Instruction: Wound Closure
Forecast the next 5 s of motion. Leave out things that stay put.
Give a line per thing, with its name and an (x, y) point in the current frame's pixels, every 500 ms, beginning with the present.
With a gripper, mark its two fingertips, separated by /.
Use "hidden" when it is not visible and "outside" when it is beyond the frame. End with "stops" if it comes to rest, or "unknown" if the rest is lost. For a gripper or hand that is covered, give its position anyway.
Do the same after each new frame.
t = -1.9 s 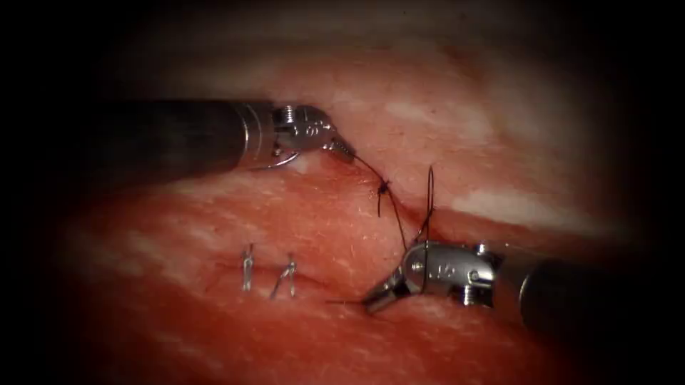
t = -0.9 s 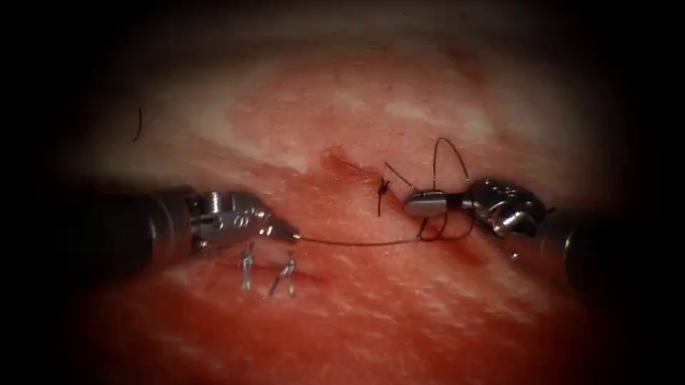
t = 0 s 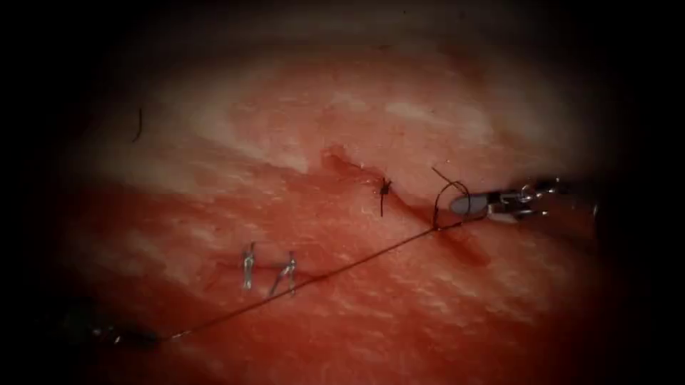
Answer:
long black suture thread: (359, 260) (334, 267) (310, 274) (318, 276) (320, 278) (340, 276) (365, 274) (376, 273) (363, 273) (338, 277) (340, 286)
black suture tail piece: (459, 189) (461, 182) (463, 174) (473, 173) (473, 172) (475, 173) (479, 174) (481, 174) (479, 174) (475, 173) (463, 160)
left gripper: (163, 338)/(161, 343) (127, 352)/(126, 358) (91, 367)/(91, 373) outside outside outside outside (149, 267)/(148, 280) (125, 272)/(124, 285) (102, 307)/(101, 320) (99, 327)/(98, 338)
right gripper: (451, 203)/(451, 209) (451, 192)/(451, 198) (452, 182)/(452, 187) (459, 177)/(459, 183) (458, 177)/(458, 183) (482, 174)/(478, 190) (512, 170)/(505, 198) (521, 176)/(511, 209) (490, 192)/(482, 214) (450, 184)/(450, 189) (437, 169)/(437, 174)

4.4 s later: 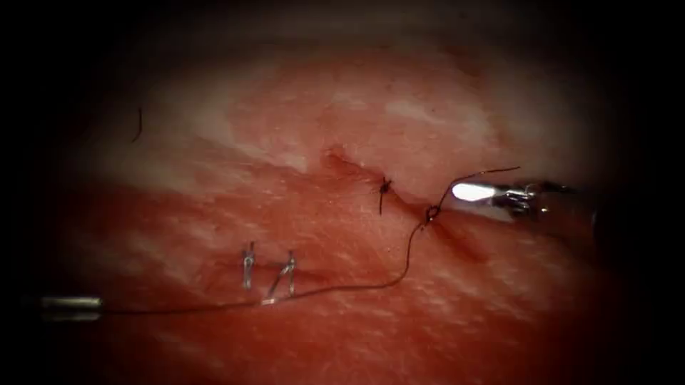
curved suture needle: hidden hidden hidden hidden hidden hidden hidden hidden (141, 164) (201, 151) (240, 191)
long black suture thread: (337, 275) (340, 284) (339, 291) (337, 291) (336, 286) (335, 281) (344, 286) (372, 272) (409, 234) (443, 191) (447, 187)
black suture tail piece: (477, 175) (466, 163) (455, 152) (459, 151) (473, 158) (488, 164) (472, 157) (457, 150) stops
left gripper: (102, 304)/(101, 317) (102, 320)/(101, 332) (86, 353)/(86, 364) outside outside outside outside (171, 275)/(171, 288) (244, 195)/(244, 208) (336, 129)/(337, 140) (359, 179)/(360, 188)
right gripper: (453, 187)/(453, 192) (439, 170)/(439, 175) (430, 163)/(430, 169) (436, 164)/(436, 169) (451, 170)/(451, 175) (466, 176)/(466, 182) (478, 170)/(477, 181) (493, 171)/(488, 199) (454, 175)/(443, 214) (417, 179)/(401, 225) (429, 148)/(405, 192)

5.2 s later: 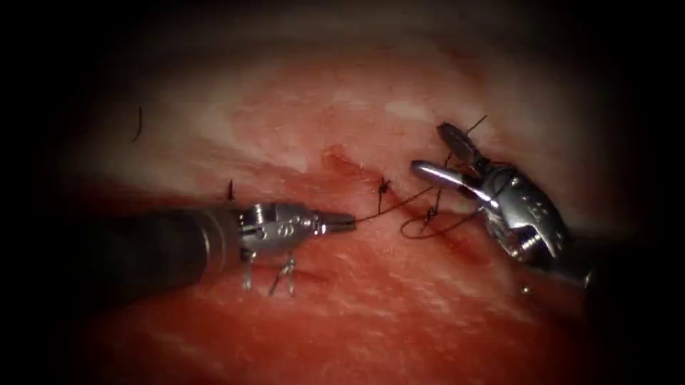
curved suture needle: (240, 222) (231, 238) (248, 176) (264, 114) (280, 51) hidden hidden hidden hidden hidden hidden
long black suture thread: (442, 196) (440, 192) (439, 181) (438, 169) (437, 157) (440, 159) (443, 159) (446, 155) (449, 151) stops
black suture tail piece: (455, 147) (455, 147) (450, 165) (444, 183) (439, 201) (421, 232) (410, 256) (411, 267) (412, 278) (404, 270) (391, 249)
left gripper: (355, 218)/(355, 227) (351, 233)/(351, 242) (360, 169)/(360, 177) (369, 106)/(368, 113) (378, 42)/(377, 48) outside outside outside outside outside outside
right gripper: (439, 125)/(412, 166) (467, 141)/(442, 158) (450, 160)/(431, 174) (433, 178)/(421, 190) (416, 197)/(410, 206) (396, 235)/(393, 242) (385, 262)/(383, 269) (387, 273)/(384, 280) (389, 284)/(386, 291) (408, 268)/(402, 281) (438, 232)/(428, 258)

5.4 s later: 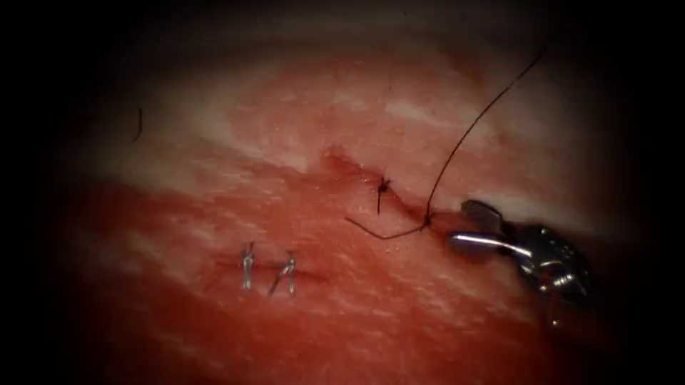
curved suture needle: hidden hidden hidden hidden hidden hidden (430, 49) (417, 117) (398, 116) (392, 106) (396, 107)
long black suture thread: (453, 156) (453, 156) (453, 156) (452, 157) (451, 158) hidden hidden (567, 148) (548, 207) (534, 231) (523, 233)
left gripper: outside outside outside outside outside outside (530, 31)/(528, 38) (517, 113)/(515, 123) (480, 112)/(481, 125) (438, 115)/(437, 143) (391, 140)/(384, 189)
right gripper: (462, 204)/(448, 240) (446, 188)/(431, 218) (428, 173)/(411, 200) (406, 168)/(388, 194) (395, 169)/(380, 190) (394, 179)/(388, 191) (458, 193)/(441, 227) (485, 216)/(470, 257) (472, 237)/(454, 281) (467, 243)/(448, 289) (475, 237)/(458, 285)

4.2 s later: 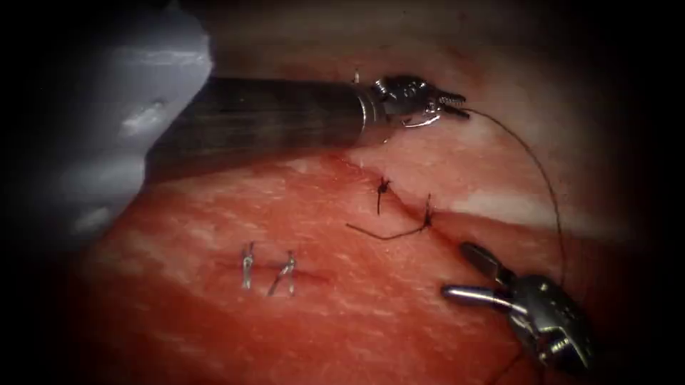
long black suture thread: (541, 230) (530, 232) (519, 234) (511, 235) (510, 235) (508, 236) (507, 237) (504, 239) (506, 238) (504, 243) (502, 250)
left gripper: (466, 99)/(469, 115) (419, 125)/(416, 162) (372, 150)/(363, 208) (341, 178)/(327, 247) (369, 212)/(358, 257) (379, 219)/(368, 256) (384, 228)/(376, 251) (386, 235)/(382, 248) (392, 223)/(389, 232) stops
right gripper: (461, 246)/(442, 291) (470, 240)/(452, 287) (479, 235)/(462, 284) (484, 229)/(468, 281) (474, 226)/(458, 278) (469, 227)/(451, 279) (466, 226)/(449, 277) (458, 221)/(440, 275) (414, 201)/(399, 254) (392, 195)/(385, 244) (377, 194)/(379, 237)

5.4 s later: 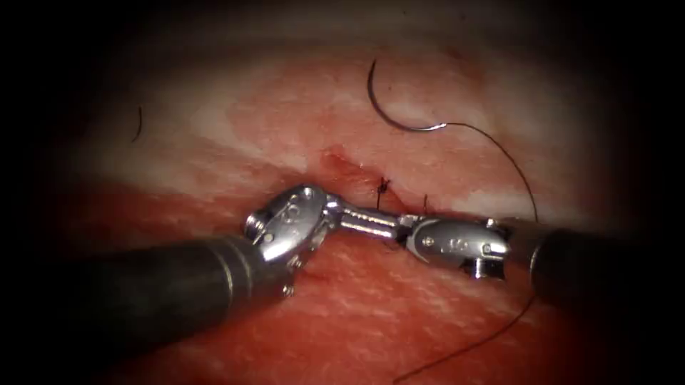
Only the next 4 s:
long black suture thread: (506, 253) (522, 249) (530, 247) (528, 247) (526, 247) (524, 226) stops
black suture tail piece: (391, 229) (276, 197) (203, 172) (195, 159) (186, 145) stops
left gripper: (399, 224)/(395, 234) (273, 181)/(270, 192) (181, 156)/(178, 171) (143, 156)/(134, 180) (104, 156)/(91, 189) (245, 178)/(242, 276) (281, 186)/(281, 245) (280, 182)/(280, 247) (278, 179)/(279, 248)
right gripper: (383, 216)/(383, 225) (441, 229)/(430, 266) (475, 234)/(456, 289) (471, 228)/(452, 283) (468, 221)/(447, 277) (458, 202)/(449, 265) (500, 204)/(496, 266) (499, 201)/(494, 263) (498, 198)/(493, 260)

